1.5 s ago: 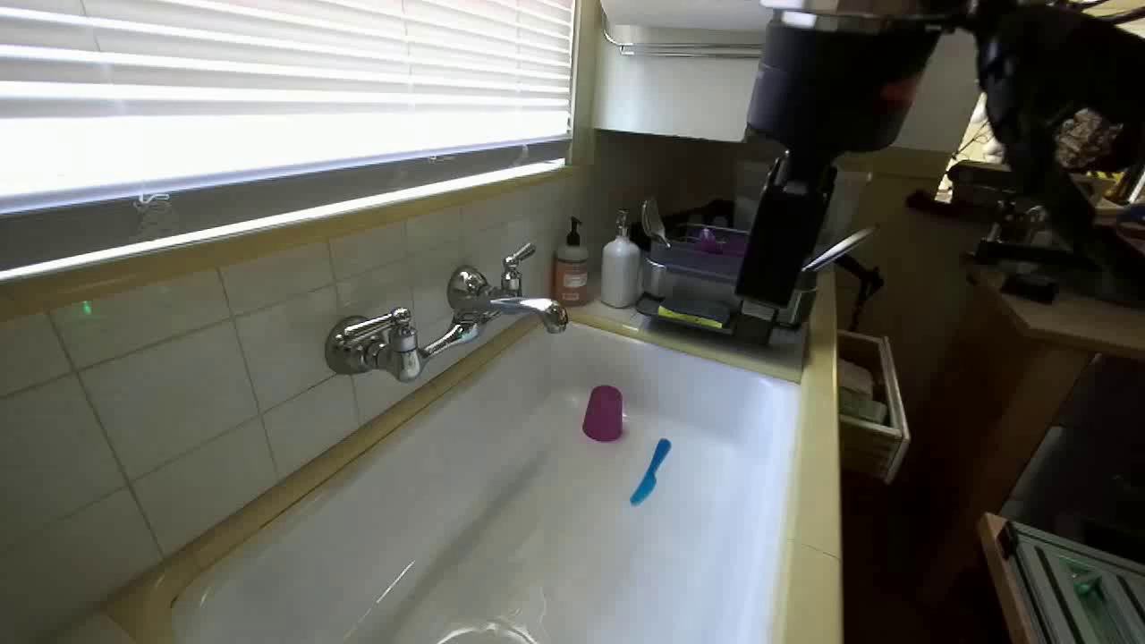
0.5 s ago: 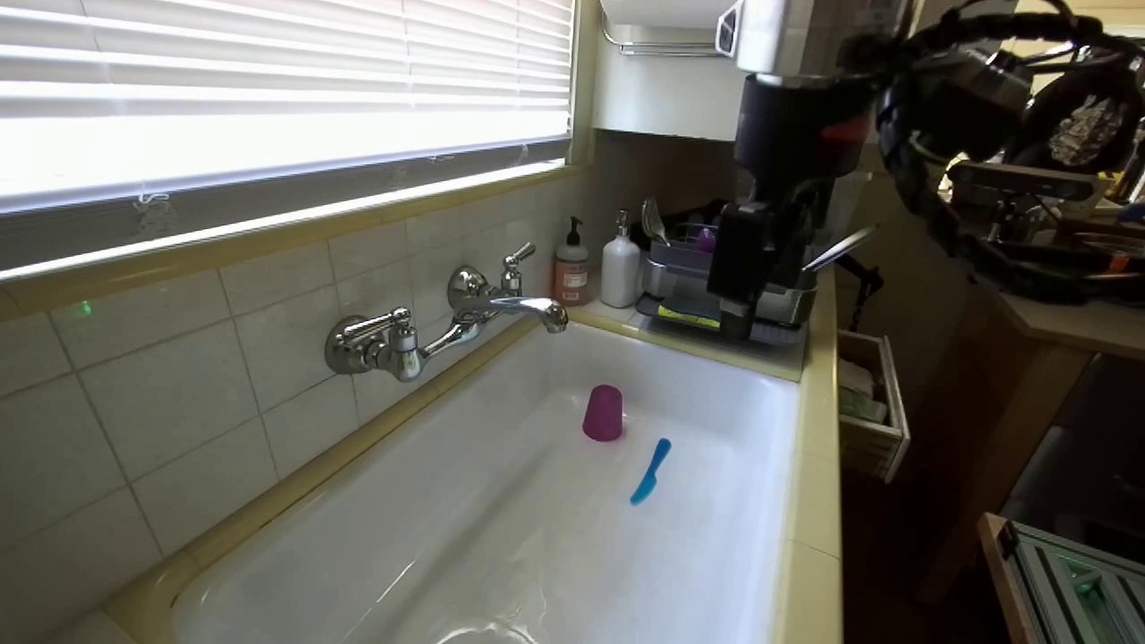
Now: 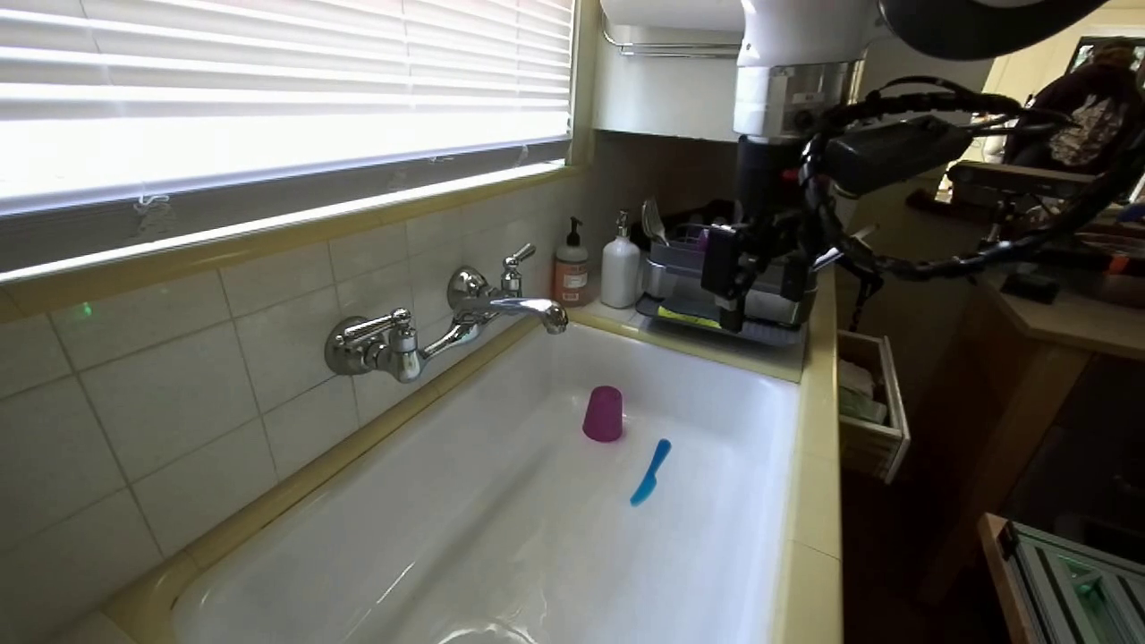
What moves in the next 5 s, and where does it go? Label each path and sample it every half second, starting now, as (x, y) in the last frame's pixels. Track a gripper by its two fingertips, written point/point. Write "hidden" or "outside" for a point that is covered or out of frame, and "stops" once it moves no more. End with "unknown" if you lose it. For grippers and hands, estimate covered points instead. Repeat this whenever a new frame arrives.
gripper: (788, 298)/(733, 327) (787, 298)/(731, 326) (789, 310)/(723, 331) (757, 334)/(692, 348) (739, 345)/(675, 356) (721, 351)/(657, 355) (690, 369)/(629, 366) (683, 358)/(624, 349) (691, 306)/(641, 285) (730, 269)/(685, 247) (775, 260)/(722, 249)

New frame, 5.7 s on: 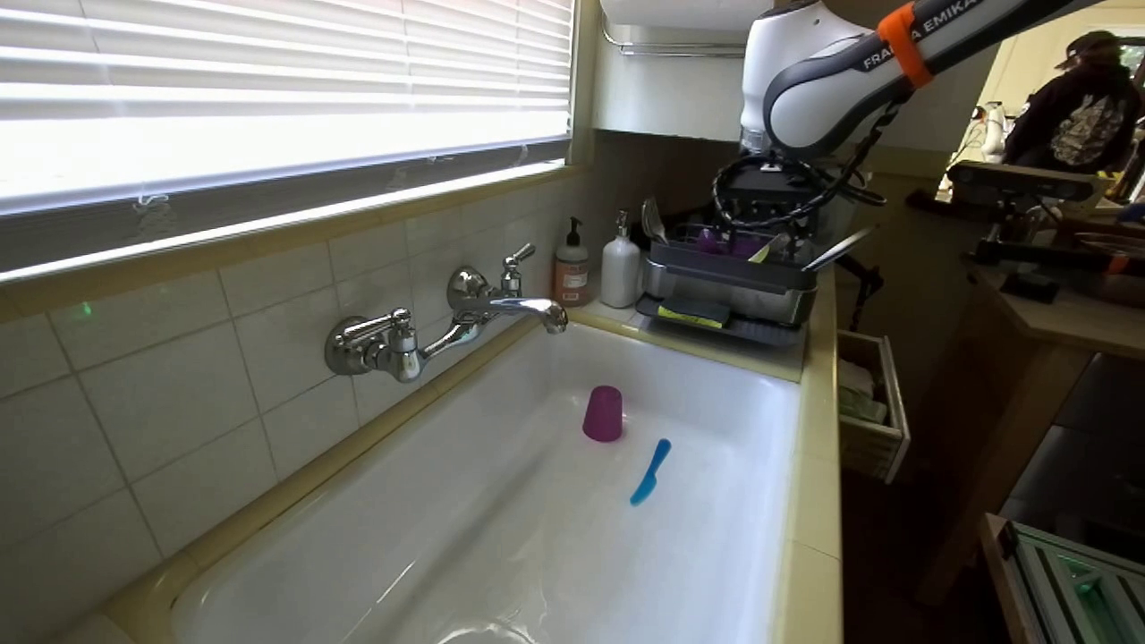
gripper: (790, 256)/(735, 251) (792, 244)/(738, 242) (805, 227)/(751, 227) (816, 216)/(764, 221) (811, 213)/(766, 221) (807, 218)/(769, 229) (802, 220)/(766, 233) (797, 220)/(764, 233) (793, 224)/(768, 235) (793, 229)/(771, 237) (787, 234)/(769, 241)

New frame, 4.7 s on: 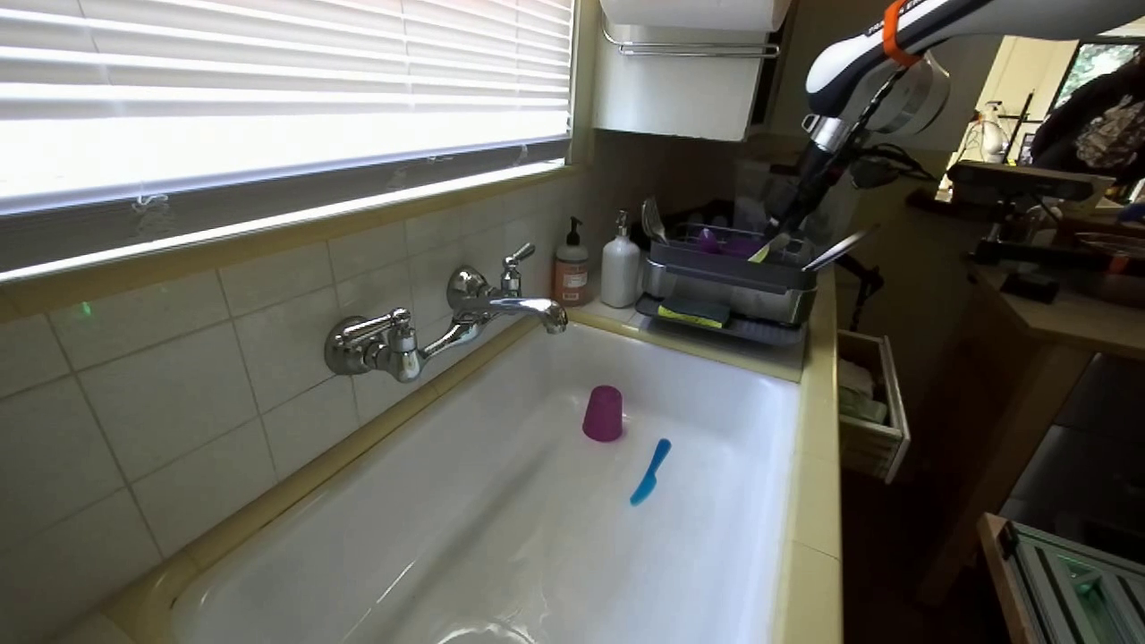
gripper: (791, 231)/(771, 238) (780, 238)/(763, 245) (768, 246)/(755, 253) (767, 248)/(755, 254) (778, 248)/(766, 255) (774, 254)/(763, 260) (766, 260)/(756, 266) (763, 263)/(753, 269) (774, 264)/(763, 272) (778, 268)/(766, 277) (770, 258)/(762, 269)

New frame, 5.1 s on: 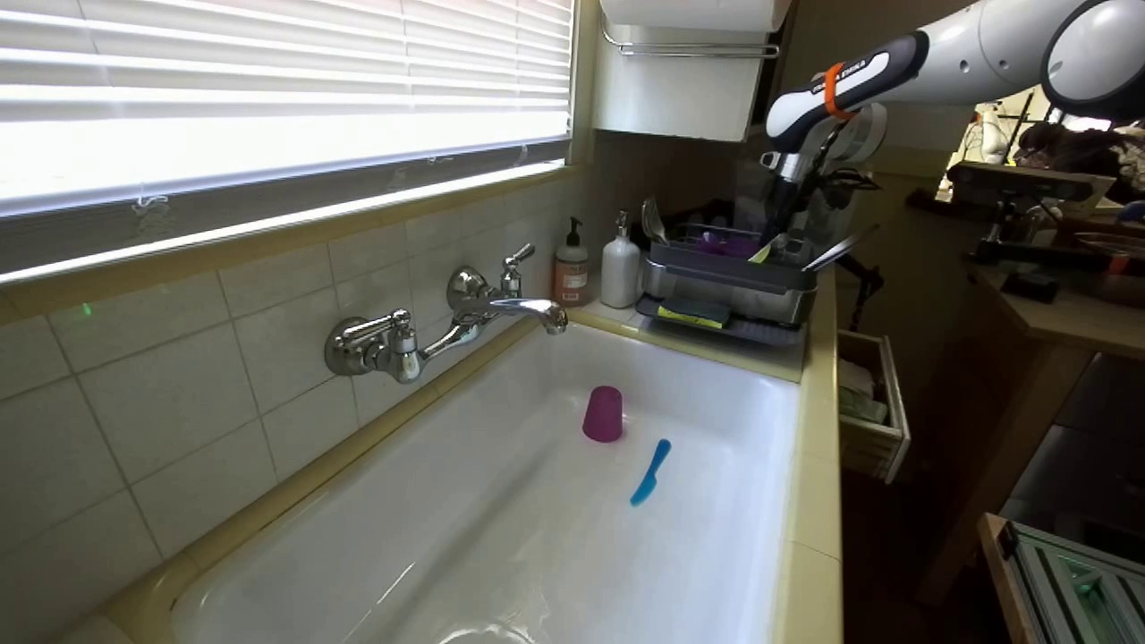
gripper: (771, 255)/(762, 266) (778, 242)/(765, 252) (778, 243)/(752, 248) (779, 249)/(742, 249) (783, 256)/(741, 254) (785, 264)/(742, 259) (778, 269)/(735, 259) (776, 273)/(733, 261) (777, 275)/(735, 264) (773, 277)/(732, 267) (767, 281)/(730, 271)

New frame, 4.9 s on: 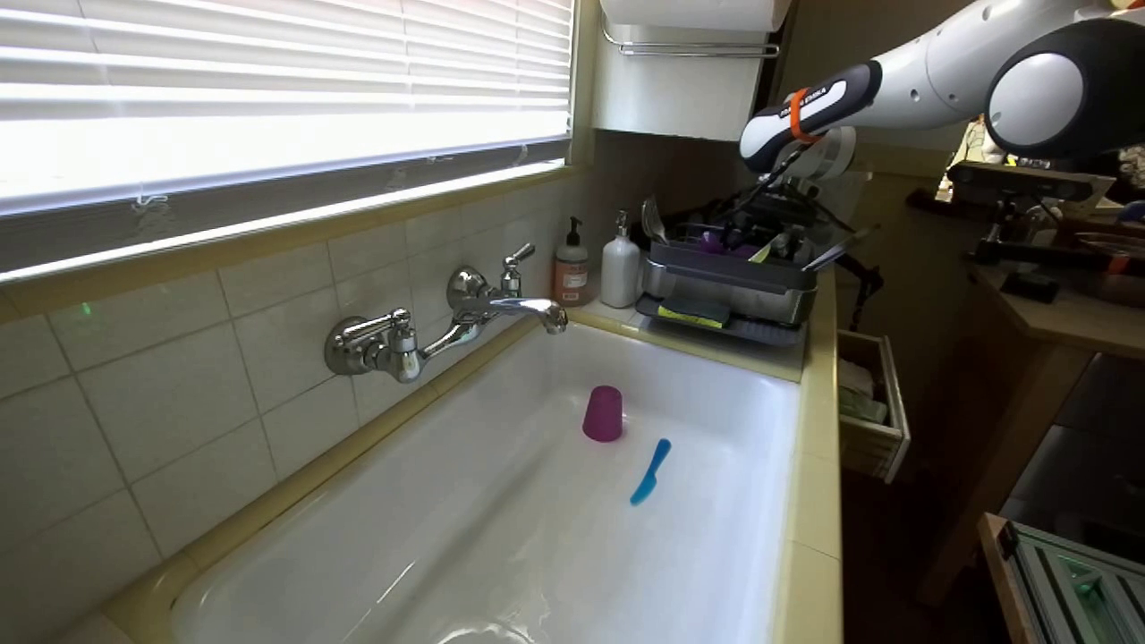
green plastic cup: (746, 259) (745, 259) (743, 255) (741, 248) (739, 239) (738, 230) (734, 220) (730, 211) (728, 207) (703, 213) (674, 228)
gripper: (769, 280)/(730, 270) (760, 281)/(731, 273) (759, 269)/(730, 260) (762, 246)/(732, 240) (756, 227)/(726, 224) (754, 213)/(722, 214) (750, 199)/(719, 205) (740, 187)/(710, 196) (735, 182)/(705, 193) (702, 187)/(674, 197) (673, 204)/(646, 215)

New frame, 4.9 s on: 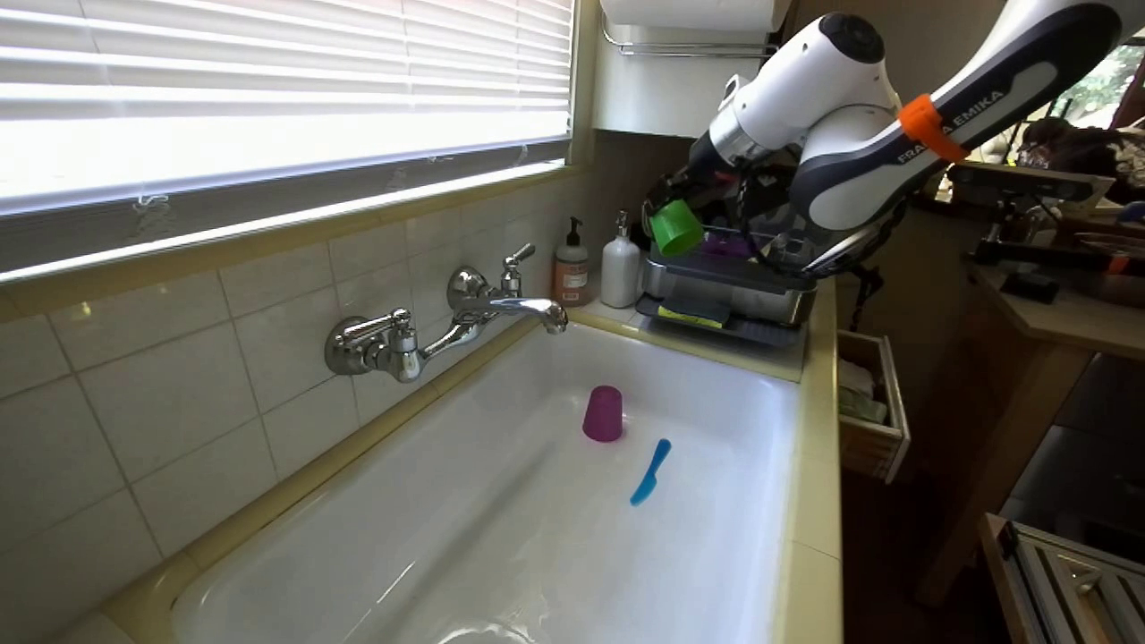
green plastic cup: (675, 227) (671, 233) (669, 234) (653, 249) (633, 281) (616, 300) (599, 313) (599, 324) (599, 335) (599, 345) (601, 352)
gripper: (675, 201)/(649, 212) (671, 205)/(645, 215) (670, 207)/(644, 217) (652, 222)/(627, 232) (633, 253)/(608, 264) (616, 272)/(591, 283) (601, 286)/(575, 297) (600, 285)/(575, 297) (606, 304)/(579, 313) (602, 325)/(574, 333) (609, 325)/(580, 333)

